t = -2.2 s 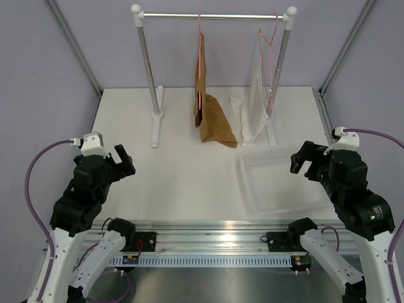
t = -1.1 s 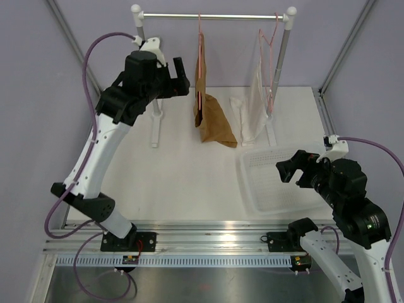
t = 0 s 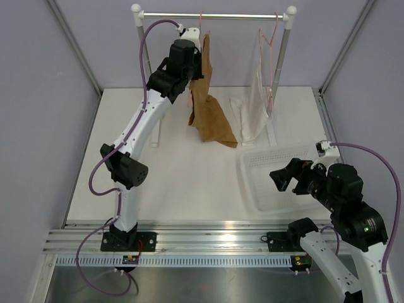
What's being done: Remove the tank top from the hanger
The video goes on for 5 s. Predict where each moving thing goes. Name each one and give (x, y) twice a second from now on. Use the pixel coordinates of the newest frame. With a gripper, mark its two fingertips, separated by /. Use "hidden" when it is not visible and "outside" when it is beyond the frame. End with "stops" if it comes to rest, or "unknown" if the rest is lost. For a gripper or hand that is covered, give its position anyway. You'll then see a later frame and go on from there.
brown tank top: (208, 108) (201, 90) (184, 137) (185, 160) (185, 175) (185, 175) (186, 175) (185, 178) (192, 184) (200, 189) (200, 189)
pink wire hanger: (198, 61) (182, 49) (166, 96) (167, 137) (168, 166) (168, 166) (169, 164) (171, 135) (164, 111) (162, 102) (175, 78)
robot's left gripper: (198, 66)/(198, 66) (185, 54)/(185, 54) (168, 98)/(169, 98) (173, 167)/(173, 167) (174, 172)/(174, 173) (173, 173)/(173, 173) (168, 177)/(168, 177) (169, 161)/(169, 161) (169, 112)/(169, 112) (163, 127)/(163, 127) (180, 77)/(180, 77)
robot's right gripper: (271, 173)/(293, 173) (268, 172)/(289, 172) (258, 164)/(276, 161) (214, 149)/(229, 149) (193, 148)/(209, 146) (202, 141)/(202, 141) (221, 131)/(221, 131) (215, 154)/(215, 154) (222, 182)/(223, 181) (214, 173)/(231, 166) (223, 168)/(240, 161)

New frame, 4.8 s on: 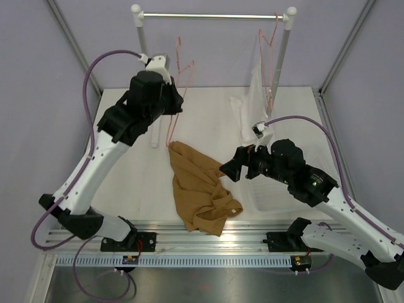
brown tank top: (200, 189) (200, 189) (200, 189) (200, 189) (200, 190) (208, 187) (255, 144) (283, 186) (276, 184) stops
pink wire hanger: (178, 92) (169, 52) (175, 54) (178, 59) stops
robot's left gripper: (181, 99)/(181, 99) (172, 60)/(172, 60) (176, 63)/(177, 63) (149, 75)/(174, 71) (113, 132)/(138, 127) (107, 164)/(132, 158) (104, 162)/(129, 155) (103, 161)/(128, 154) (99, 162)/(124, 153) (91, 163)/(117, 153) (91, 171)/(118, 164)
robot's right gripper: (221, 167)/(239, 160) (222, 171)/(240, 164) (217, 177)/(235, 171) (199, 174)/(217, 165) (198, 184)/(209, 177) (206, 168)/(206, 168) (268, 128)/(268, 128) (285, 159)/(285, 159) (273, 155)/(300, 156) (294, 142)/(324, 146) (306, 158)/(336, 161)

